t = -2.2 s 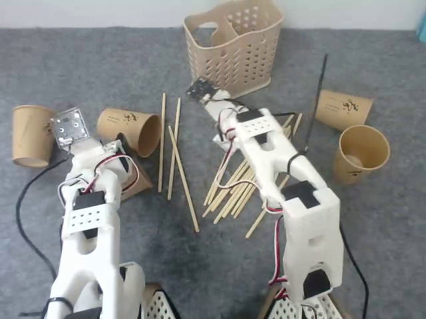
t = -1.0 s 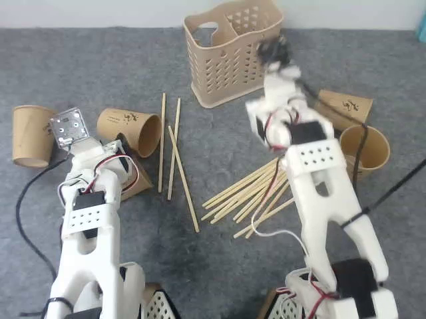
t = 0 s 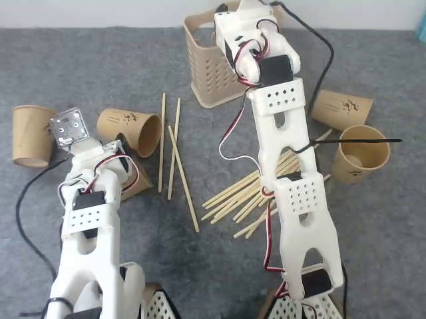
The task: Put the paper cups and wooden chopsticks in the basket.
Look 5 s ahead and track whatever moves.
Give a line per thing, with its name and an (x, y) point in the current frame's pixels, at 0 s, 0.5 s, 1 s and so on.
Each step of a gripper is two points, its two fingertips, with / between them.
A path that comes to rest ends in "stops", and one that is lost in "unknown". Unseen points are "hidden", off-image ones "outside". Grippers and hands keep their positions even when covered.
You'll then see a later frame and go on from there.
beige plastic basket: (233, 54) (246, 61) (256, 69) (246, 74) (239, 67) (244, 55) (247, 50) (249, 49) (249, 49) (248, 49) (245, 53)
right gripper: (222, 8)/(248, 19) (228, 50)/(245, 52) (236, 78)/(246, 75) (226, 77)/(235, 74) (220, 66)/(229, 63) (230, 51)/(240, 48) (226, 49)/(237, 45) (213, 54)/(226, 47) (209, 43)/(225, 37) (210, 30)/(232, 31) (223, 42)/(238, 42)

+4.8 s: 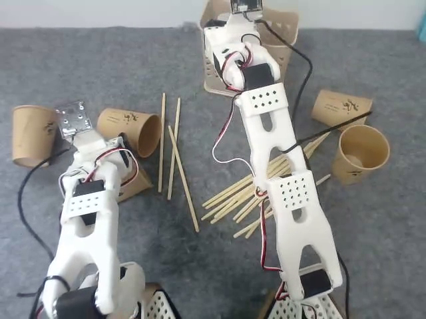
beige plastic basket: (248, 49) (243, 57) (240, 63) (238, 69) (231, 103) (226, 125) stops
wooden chopstick: (174, 149) (174, 149) (174, 149) (174, 149) (169, 148) (165, 148) stops
wooden chopstick: (183, 179) (183, 179) (183, 179) (183, 179) (175, 181) stops
wooden chopstick: (278, 194) (278, 194) (278, 194) (278, 194) (278, 194) (285, 213) (290, 225) stops
right gripper: (210, 23)/(236, 27) (224, 51)/(235, 49) (217, 57)/(228, 55) (210, 62)/(221, 61) (214, 55)/(225, 53) (218, 77)/(228, 73) (226, 102)/(237, 97) (238, 119)/(249, 114) (252, 174)/(262, 167) (261, 183)/(276, 179) (254, 174)/(273, 174)

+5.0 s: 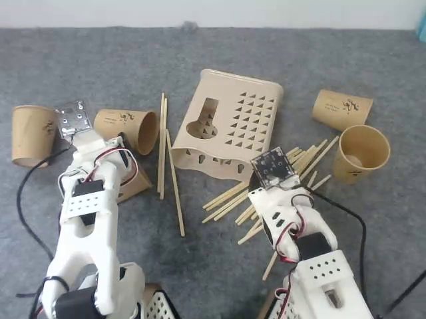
beige plastic basket: (226, 125) (228, 122) (228, 114) (224, 107) (220, 114) (219, 126) (220, 123) (221, 115) (222, 107) stops
right gripper: (254, 174)/(273, 174) (256, 162)/(274, 169) (251, 148)/(266, 149) (254, 139)/(265, 138) (261, 130)/(270, 128) (266, 116)/(274, 114) (270, 109)/(278, 108) (271, 103)/(281, 103) (269, 91)/(283, 91) (282, 92)/(300, 90) (329, 118)/(349, 119)

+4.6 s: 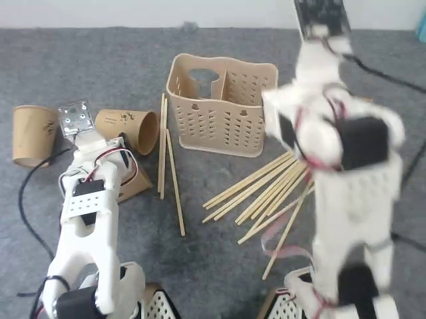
brown paper cup: hidden hidden (360, 154) (351, 152) (320, 151) (315, 156) (311, 159) (323, 155) (341, 148) (345, 144) (348, 141)
right gripper: (285, 93)/(304, 90) (340, 125)/(360, 127) (384, 150)/(405, 156) (381, 150)/(399, 158) (367, 160)/(382, 163) (311, 148)/(326, 148) (280, 150)/(296, 148) (308, 160)/(322, 159) (350, 151)/(361, 152) (369, 150)/(381, 152) (386, 146)/(399, 149)

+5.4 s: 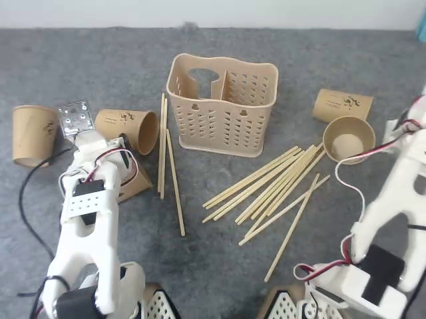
brown paper cup: (348, 141) (348, 141) (336, 142) (338, 95) (300, 62) (250, 74) (253, 80) (247, 88) stops
left gripper: (102, 144)/(122, 134) (102, 144)/(122, 134) (102, 144)/(122, 134) (102, 144)/(122, 134) (102, 144)/(122, 134) (102, 144)/(122, 134) (102, 144)/(122, 134) (103, 144)/(123, 135) (104, 144)/(124, 136) (108, 139)/(122, 131) (119, 158)/(133, 156)
right gripper: (391, 134)/(406, 138) (362, 133)/(379, 138) (355, 133)/(365, 136) (359, 94)/(368, 97) (324, 68)/(334, 70) (275, 76)/(284, 76) (288, 75)/(302, 76) (332, 91)/(357, 94) (332, 188)/(347, 189) (324, 210)/(336, 211) (324, 213)/(336, 215)

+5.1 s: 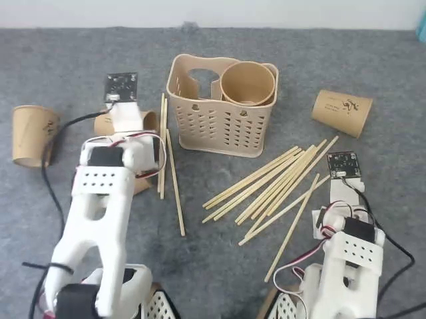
brown paper cup: (123, 176) (98, 183) (70, 190) (44, 194) (45, 194) hidden (95, 82) (161, 49) (213, 42) (237, 60) (236, 61)
left gripper: (121, 163)/(136, 163) (92, 173)/(105, 171) (59, 182)/(71, 178) (31, 183)/(46, 179) (33, 180)/(61, 174) (46, 178)/(62, 174) (75, 122)/(87, 117) (160, 49)/(173, 44) (217, 45)/(227, 43) (245, 72)/(253, 73) (242, 72)/(252, 73)

